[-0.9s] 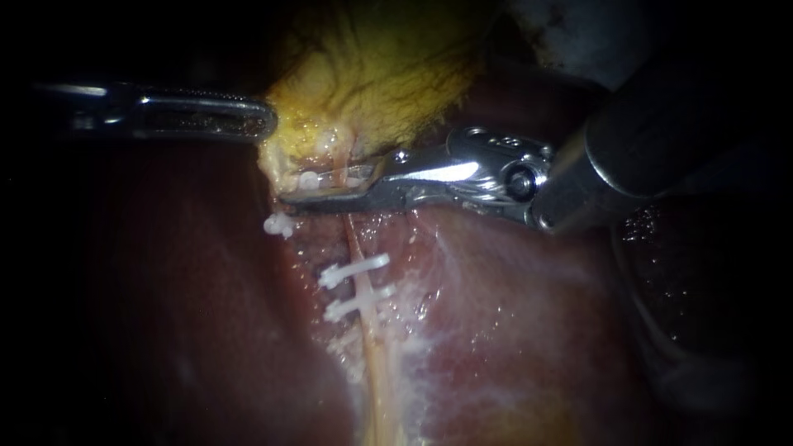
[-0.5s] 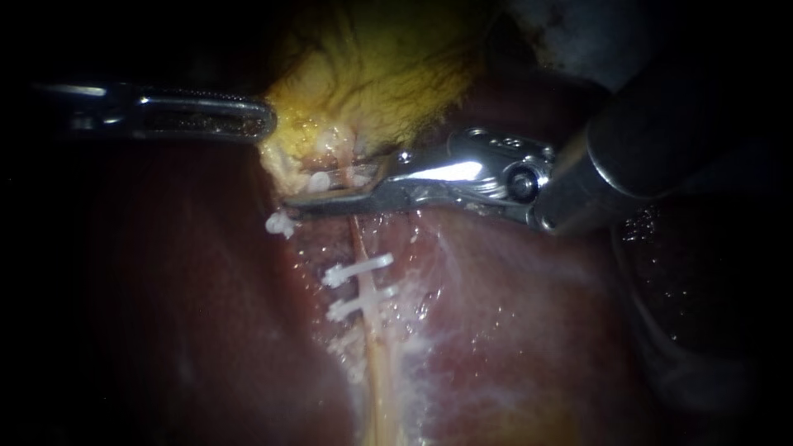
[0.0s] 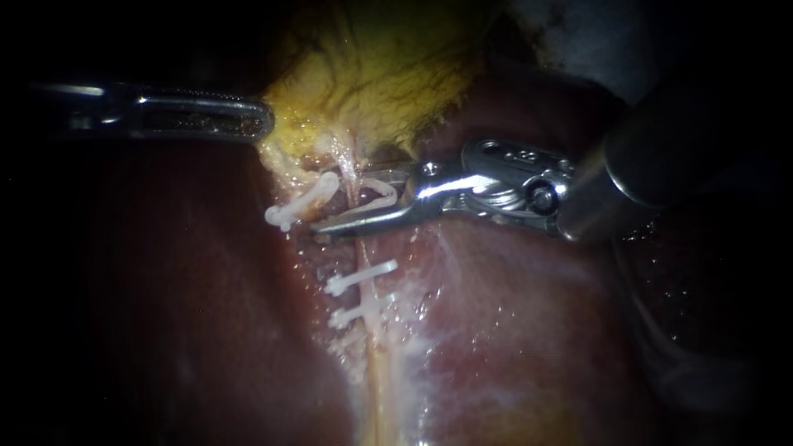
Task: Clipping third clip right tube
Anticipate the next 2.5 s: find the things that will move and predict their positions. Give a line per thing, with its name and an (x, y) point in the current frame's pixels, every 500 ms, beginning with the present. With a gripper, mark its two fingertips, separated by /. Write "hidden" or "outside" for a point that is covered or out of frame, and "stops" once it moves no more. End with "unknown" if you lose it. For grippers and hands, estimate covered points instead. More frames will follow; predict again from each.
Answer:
white surgical clip: (359, 203) (359, 225) (342, 216) (340, 201) (337, 192) (336, 187)
right gripper: (311, 230)/(317, 192) (322, 259)/(314, 209) (306, 248)/(293, 201) (303, 228)/(291, 192) (293, 212)/(289, 190) (287, 202)/(287, 188)

